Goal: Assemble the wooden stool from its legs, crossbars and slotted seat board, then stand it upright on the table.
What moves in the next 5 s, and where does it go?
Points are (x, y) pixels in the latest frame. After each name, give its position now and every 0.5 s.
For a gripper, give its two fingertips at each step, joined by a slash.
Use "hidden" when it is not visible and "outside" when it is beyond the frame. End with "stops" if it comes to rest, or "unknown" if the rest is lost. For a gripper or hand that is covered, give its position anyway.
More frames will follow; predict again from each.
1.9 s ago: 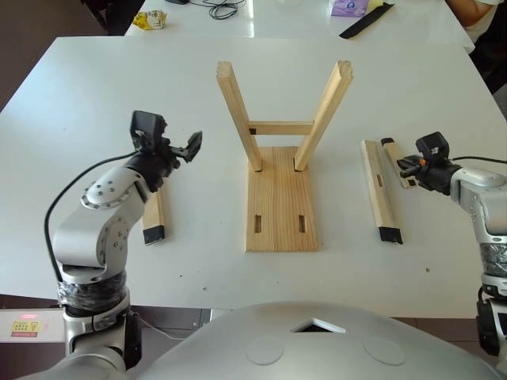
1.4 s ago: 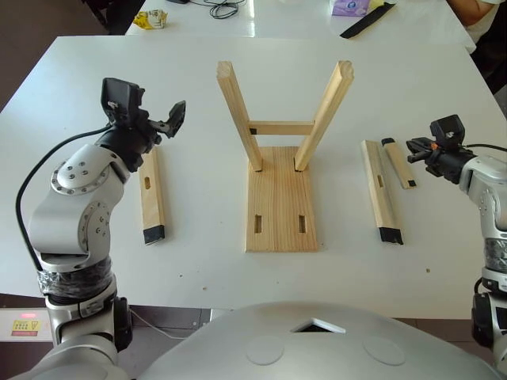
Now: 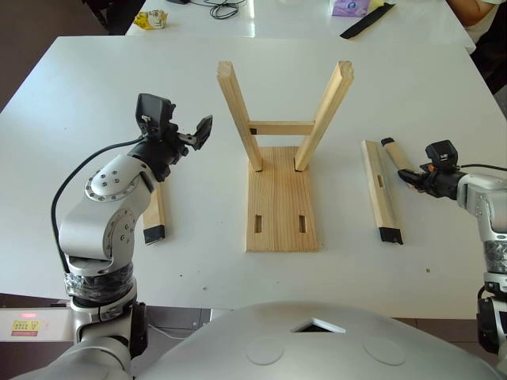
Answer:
short wooden crossbar: (400, 164) (401, 163) (402, 161) (410, 126) (417, 57) (374, 37) (332, 68) (314, 99) (305, 115) (303, 125) (301, 128)
left gripper: (171, 109)/(212, 115) (158, 107)/(200, 113) (145, 105)/(188, 111) (109, 59)/(157, 65) (114, 11)/(162, 14) (211, 22)/(244, 40) (288, 53)/(310, 88) (316, 78)/(334, 117) (326, 95)/(338, 127) (330, 105)/(336, 122) (328, 108)/(333, 125)
right gripper: (402, 169)/(398, 173) (403, 169)/(399, 172) (404, 169)/(400, 172) (412, 137)/(407, 140) (419, 72)/(412, 76) (380, 51)/(374, 64) (346, 85)/(343, 104) (335, 119)/(333, 140) (328, 132)/(326, 154) (326, 140)/(325, 161) (325, 143)/(325, 167)

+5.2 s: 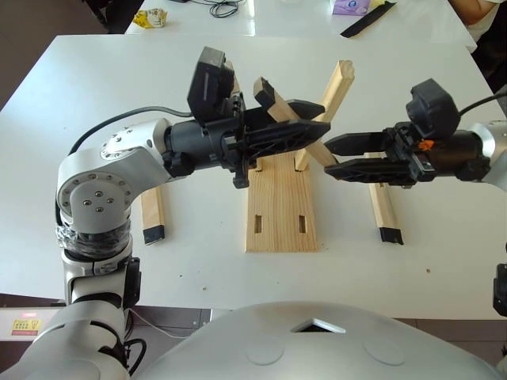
short wooden crossbar: (299, 128) (253, 142) (155, 136) (135, 131) (133, 148) (130, 164) (128, 180) (130, 187) (135, 191) (149, 191) (163, 191)
slotted wooden leg with black tape: (151, 193) (151, 193) (151, 193) (151, 193) (151, 193) (151, 193) (151, 193) (154, 203) (160, 210) (173, 211) (184, 211)
left gripper: (326, 108)/(331, 126) (283, 127)/(286, 148) (176, 124)/(181, 142) (154, 124)/(158, 142) (151, 139)/(155, 156) (147, 154)/(152, 170) (143, 169)/(148, 184) (146, 176)/(151, 190) (151, 180)/(156, 193) (164, 181)/(168, 194) (178, 181)/(182, 194)
right gripper: (324, 144)/(324, 169) (328, 167)/(326, 202) (349, 176)/(337, 203) (356, 170)/(340, 194) (360, 173)/(343, 197) (363, 176)/(346, 199) (366, 179)/(349, 202) (365, 178)/(350, 201) (364, 177)/(350, 201) stops

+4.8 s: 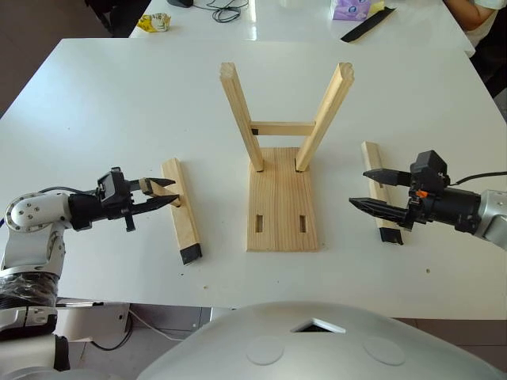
short wooden crossbar: (160, 192) (166, 188) (179, 198) (173, 196) (170, 194) (166, 193) stops
slotted wooden leg with black tape: (181, 211) (187, 211) (193, 218) (190, 216) (189, 214) (189, 212) stops
left gripper: (176, 182)/(180, 196) (181, 178)/(185, 191) (193, 198)/(199, 215) (185, 196)/(195, 218) (171, 181)/(183, 205) (156, 167)/(172, 192) (166, 133)/(183, 159) (175, 107)/(194, 135) (181, 114)/(199, 141) (188, 122)/(205, 146) (186, 109)/(203, 132)
right gripper: (363, 173)/(349, 199) (359, 176)/(345, 201) (359, 174)/(345, 200) (358, 177)/(345, 202) (360, 174)/(347, 199) (363, 171)/(349, 197) (362, 167)/(348, 194) (361, 165)/(347, 192) (358, 166)/(345, 193) (356, 167)/(343, 195) (354, 167)/(341, 194)

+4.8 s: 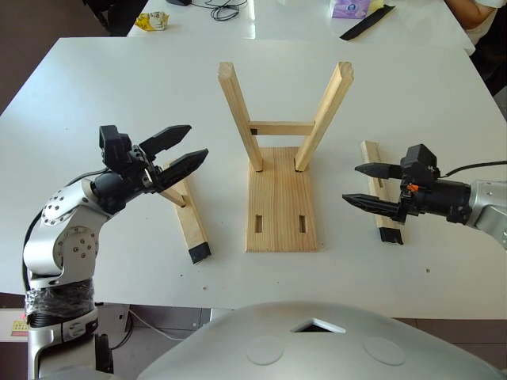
short wooden crossbar: (163, 192) (163, 192) (163, 192) (163, 192) (163, 192) (163, 192) (163, 192) (168, 190) (170, 187) (174, 179) (184, 153)
slotted wooden leg with black tape: (186, 211) (186, 211) (186, 211) (186, 211) (186, 211) (186, 211) (186, 211) (187, 209) (187, 208) (187, 200) (193, 176)
left gripper: (192, 127)/(208, 150) (179, 82)/(194, 107) (164, 65)/(183, 88) (198, 101)/(216, 127) (201, 185)/(218, 207) (201, 233)/(211, 263) (188, 244)/(192, 277) (183, 240)/(201, 259) (180, 233)/(203, 243) (171, 221)/(195, 225) (146, 191)/(169, 196)
right gripper: (354, 168)/(342, 196) (353, 166)/(340, 192) (350, 160)/(335, 187) (354, 165)/(336, 190) (359, 170)/(337, 193) (360, 170)/(339, 194) (356, 173)/(336, 197) (356, 175)/(336, 199) (355, 177)/(335, 202) stops

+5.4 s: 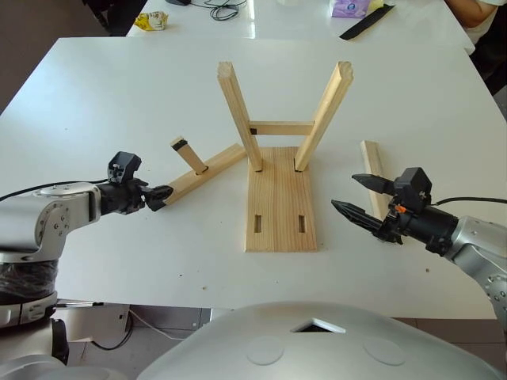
short wooden crossbar: (189, 155) (189, 155) (186, 153) (185, 152) (185, 152) (185, 152) (186, 153) (186, 153) (187, 151) (184, 142) (166, 105)
slotted wooden leg with black tape: (196, 177) (196, 177) (196, 177) (196, 177) (196, 177) (196, 177) (197, 177) (197, 177) (196, 176) (196, 166) (185, 113)
left gripper: (151, 184)/(173, 188) (174, 169)/(195, 179) (173, 166)/(189, 185) (176, 173)/(192, 191) (174, 175)/(191, 192) (173, 177)/(190, 193) (172, 184)/(189, 201) (171, 184)/(187, 200) (172, 182)/(185, 194) (173, 176)/(187, 187) (164, 130)/(182, 138)
right gripper: (352, 176)/(331, 200) (351, 176)/(330, 200) (350, 177)/(330, 203) (349, 178)/(330, 204) (347, 178)/(330, 206) (346, 179)/(330, 207) (347, 177)/(332, 206) (348, 175)/(332, 203) (347, 174)/(330, 202) (344, 171)/(329, 200) (351, 163)/(336, 190)

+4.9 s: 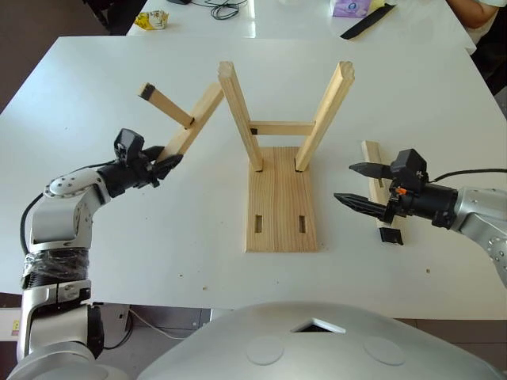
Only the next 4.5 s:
short wooden crossbar: (166, 105) hidden hidden (260, 3) (266, 24) (256, 51) (261, 60) (257, 69) (258, 83) (289, 81)
slotted wooden leg with black tape: (189, 129) (170, 48) (218, 28) (301, 48) (348, 63) (355, 73) (367, 73) (366, 78) (357, 91) (382, 88)
left gripper: (166, 147)/(183, 155) (157, 61)/(176, 69) (194, 47)/(214, 62) (255, 82)/(273, 107) (276, 113)/(290, 140) (275, 132)/(287, 156) (283, 136)/(294, 162) (283, 139)/(292, 166) (283, 141)/(291, 170) (266, 170)/(273, 204)
right gripper: (349, 167)/(334, 194) (361, 145)/(345, 173) (372, 105)/(361, 139) (374, 68)/(371, 107) (347, 81)/(348, 115) (342, 73)/(343, 107) (328, 77)/(335, 116) (333, 91)/(332, 117) (328, 100)/(327, 124) (351, 95)/(351, 119)

